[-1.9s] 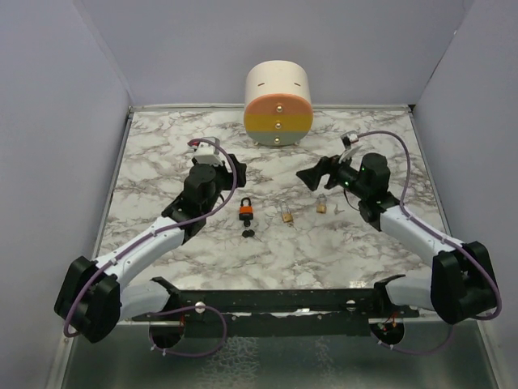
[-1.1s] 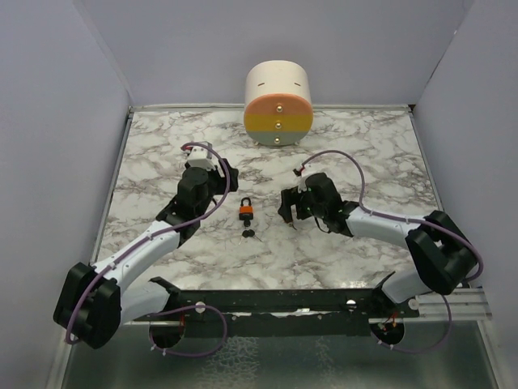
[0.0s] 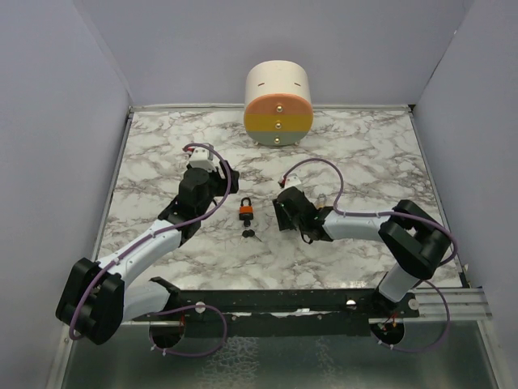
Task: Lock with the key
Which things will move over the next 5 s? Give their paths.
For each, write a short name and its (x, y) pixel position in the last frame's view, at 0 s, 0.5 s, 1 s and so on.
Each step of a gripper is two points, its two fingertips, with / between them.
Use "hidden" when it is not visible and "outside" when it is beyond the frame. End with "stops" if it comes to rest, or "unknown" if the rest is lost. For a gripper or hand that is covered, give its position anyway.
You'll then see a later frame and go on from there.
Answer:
brass padlock: hidden hidden hidden hidden hidden (296, 184) (290, 198) (288, 205) (287, 203) (287, 203) (289, 195)
robot's left gripper: (219, 173)/(237, 172) (219, 173)/(238, 171) (219, 172)/(237, 171) (212, 168)/(231, 167) (211, 161)/(231, 161) (237, 155)/(253, 167) (262, 173)/(268, 197) (270, 182)/(272, 198) (279, 191)/(279, 202) (281, 195)/(281, 197) (283, 187)/(283, 187)
robot's right gripper: (280, 219)/(294, 214) (283, 219)/(293, 216) (288, 216)/(293, 214) (280, 185)/(286, 182) (309, 169)/(315, 165) (297, 192)/(301, 186) (294, 207)/(296, 199) (292, 213)/(294, 205) (291, 211)/(292, 203) (290, 211)/(292, 203) (291, 203)/(294, 195)

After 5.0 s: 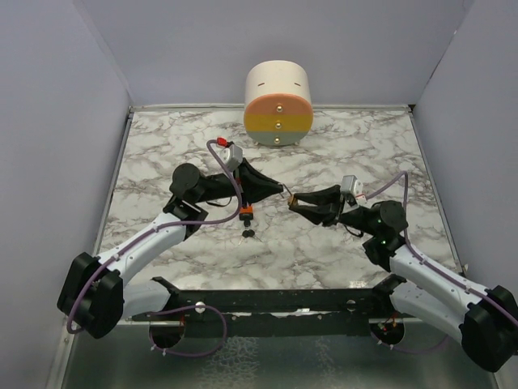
brass padlock: (289, 195) (290, 186) (291, 184) (291, 183) (291, 183) (291, 183) (293, 182) (295, 181) (296, 181) (291, 181) (273, 169)
robot's left gripper: (283, 187)/(283, 187) (290, 179)/(290, 179) (291, 177)/(292, 177) (293, 177)/(293, 177) (292, 178)/(292, 178) (291, 180)/(291, 180) (294, 179)/(294, 179) (296, 178)/(296, 178) (296, 177)/(296, 177) (292, 177)/(292, 177) (273, 158)/(273, 158)
robot's right gripper: (291, 203)/(294, 195) (290, 194)/(295, 187) (289, 191)/(295, 184) (289, 189)/(295, 183) (289, 189)/(295, 183) (288, 190)/(294, 183) (291, 187)/(297, 181) (292, 186)/(298, 179) (292, 186)/(298, 180) (284, 190)/(296, 177) (285, 194)/(295, 186)

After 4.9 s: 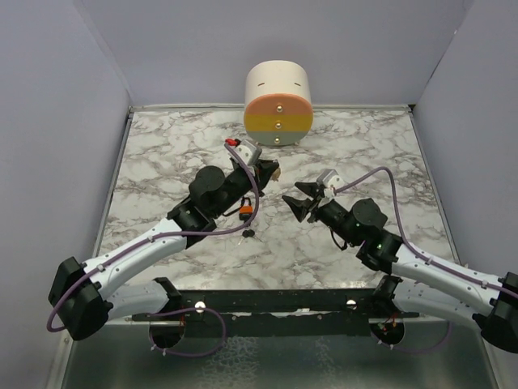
brass padlock: (275, 171) (265, 162) (278, 174) (285, 180) (289, 184) (290, 185) (290, 185) (291, 180) (286, 166) (279, 193) (279, 206)
small silver key: (277, 181) (268, 176) (280, 189) (286, 194) (290, 199) (291, 198) (291, 199) (292, 196) (299, 196) (310, 186) (298, 194)
robot's left gripper: (277, 163)/(277, 163) (266, 154)/(266, 154) (280, 168)/(280, 168) (286, 172)/(286, 172) (289, 175)/(289, 175) (290, 176)/(290, 176) (290, 176)/(290, 176) (290, 170)/(290, 170) (286, 147)/(286, 148) (282, 182)/(282, 182) (283, 196)/(283, 196)
robot's right gripper: (283, 194)/(295, 183) (306, 176)/(316, 171) (295, 186)/(298, 181) (297, 195)/(297, 191) (297, 200)/(298, 187) (293, 205)/(293, 189) (288, 197)/(288, 195) (289, 195)/(290, 193) (292, 203)/(293, 201) (307, 188)/(308, 186) (295, 195)/(296, 194)

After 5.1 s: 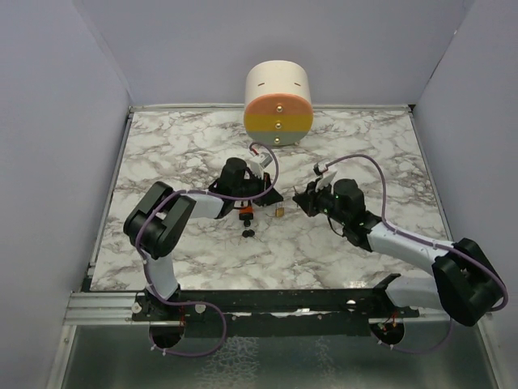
small silver key: (295, 195) (294, 199) (291, 205) (290, 207) (289, 208) (289, 208) (289, 208) hidden hidden hidden hidden
robot's left gripper: (283, 198)/(283, 198) (281, 198)/(283, 199) (277, 197)/(281, 198) (279, 188)/(283, 190) (275, 189)/(279, 191) (266, 173)/(271, 175) (228, 165)/(234, 166) (212, 172)/(219, 172) (200, 175)/(207, 174) stops
robot's right gripper: (295, 196)/(297, 195) (293, 201)/(294, 200) (291, 208)/(293, 207) (291, 211)/(292, 211) (287, 211)/(293, 209) (283, 191)/(305, 182) (271, 187)/(286, 178) (241, 205)/(257, 193) (236, 208)/(255, 198) (233, 213)/(253, 204) (238, 215)/(258, 207)

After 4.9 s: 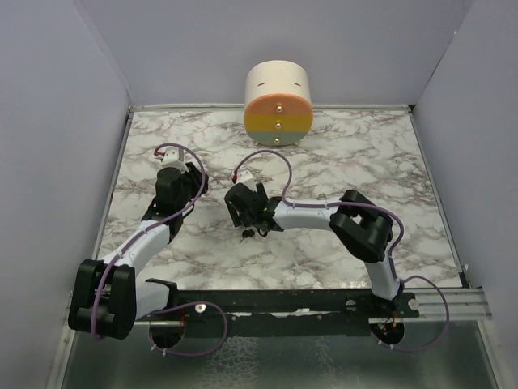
orange padlock: hidden hidden hidden hidden hidden (288, 199) (296, 194) (297, 182) (299, 190) (301, 197) (302, 198)
black-headed keys: (248, 232) (248, 232) (248, 231) hidden hidden hidden hidden (300, 203) (306, 215) (308, 222) (308, 223)
robot's left gripper: (200, 177)/(207, 175) (200, 176)/(207, 175) (200, 176)/(207, 174) (200, 175)/(207, 173) (202, 173)/(208, 172) (224, 160)/(226, 160) (248, 153)/(251, 155) (256, 148)/(258, 150) (266, 156)/(268, 158) (285, 172)/(286, 186) (285, 173)/(287, 186)
robot's right gripper: (237, 215)/(258, 206) (239, 215)/(257, 209) (242, 214)/(254, 210) (250, 213)/(261, 206) (257, 201)/(268, 191) (279, 208)/(289, 195) (294, 201)/(304, 189) (294, 187)/(302, 176) (296, 200)/(302, 186) (297, 208)/(302, 192) (299, 209)/(304, 193)

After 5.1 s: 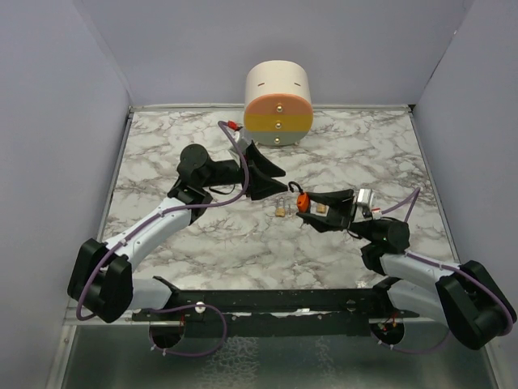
orange padlock: (302, 199) (301, 199) (301, 199) (302, 196) (298, 188) (295, 180) (292, 173) (290, 172) (288, 171) (286, 169) (285, 164)
black-headed keys: (308, 223) (308, 223) (308, 223) (308, 220) (304, 209) (300, 198) (297, 189) (295, 189) (294, 188) (292, 186) (291, 181)
robot's left gripper: (286, 174)/(287, 186) (292, 179)/(293, 188) (295, 183)/(295, 188) (296, 185)/(296, 187) (294, 172)/(295, 173) (292, 164)/(293, 166) (294, 164)/(295, 166) (292, 167)/(293, 169) (292, 168)/(293, 169) (288, 166)/(290, 167) (288, 163)/(290, 164)
robot's right gripper: (299, 209)/(304, 193) (298, 209)/(303, 194) (298, 209)/(302, 194) (298, 207)/(303, 192) (291, 194)/(300, 179) (283, 183)/(295, 170) (282, 181)/(295, 169) (280, 181)/(293, 168) (279, 179)/(293, 167) (275, 174)/(289, 162) (275, 166)/(289, 155)

